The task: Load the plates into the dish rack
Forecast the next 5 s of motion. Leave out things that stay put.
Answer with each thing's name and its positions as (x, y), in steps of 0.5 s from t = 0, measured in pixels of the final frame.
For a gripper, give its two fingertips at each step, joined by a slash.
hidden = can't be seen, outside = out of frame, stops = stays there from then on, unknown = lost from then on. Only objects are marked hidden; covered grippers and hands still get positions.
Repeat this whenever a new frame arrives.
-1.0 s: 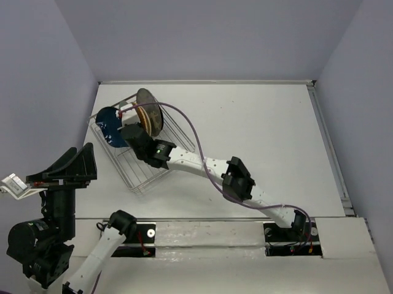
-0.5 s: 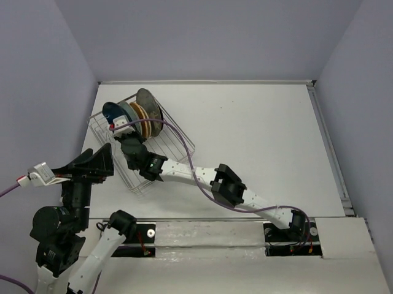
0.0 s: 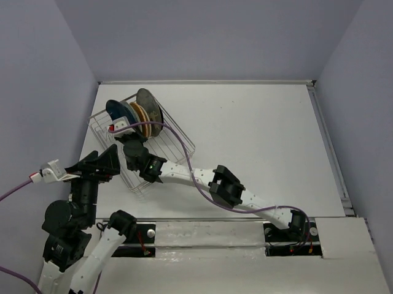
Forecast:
dark blue plate: (122, 119) (122, 122) (120, 134) (132, 141) (149, 148) (167, 146) (175, 142) (160, 121) (146, 120) stops
wire dish rack: (142, 142) (142, 142) (142, 142) (142, 142) (143, 142) (158, 141) (166, 140) stops
pale green plate: (131, 123) (131, 123) (131, 123) (131, 123) (131, 123) (146, 123) (155, 123) stops
orange plates: (140, 121) (140, 121) (140, 121) (140, 121) (141, 121) (156, 121) (165, 121) stops
large gray plate: (149, 113) (149, 113) (149, 113) (150, 113) (150, 113) (165, 112) (174, 112) stops
left gripper: (115, 145)/(96, 151) (115, 146)/(96, 153) (115, 146)/(96, 154) (116, 146)/(98, 154) (118, 146)/(99, 153) (123, 143)/(104, 150) (127, 140)/(108, 146) (129, 140)/(109, 146) (115, 138)/(96, 145) stops
right gripper: (126, 129)/(131, 125) (127, 132)/(133, 129) (130, 145)/(135, 141) (140, 150)/(145, 146) (157, 156)/(162, 151) (176, 154)/(180, 149) (183, 149)/(187, 144) (168, 131)/(173, 126) (148, 131)/(153, 127) (146, 131)/(152, 127) (145, 129)/(151, 126)

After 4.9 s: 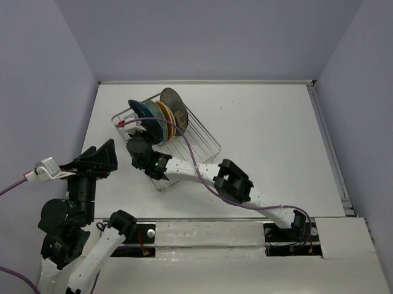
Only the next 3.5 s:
dark blue plate: (146, 121) (142, 118) (141, 118) (140, 121) (140, 125) (140, 132) (141, 136) (141, 136)
left gripper: (112, 139)/(94, 146) (113, 139)/(95, 146) (114, 139)/(96, 146) (115, 139)/(96, 146) (118, 139)/(100, 145) (122, 138)/(103, 145) (124, 137)/(104, 145) (137, 139)/(133, 155)
right gripper: (146, 130)/(152, 126) (144, 128)/(150, 124) (142, 128)/(148, 124) (140, 131)/(146, 127) (141, 135)/(147, 132) (143, 142)/(151, 136) (130, 129)/(167, 119) (195, 144)/(222, 137)

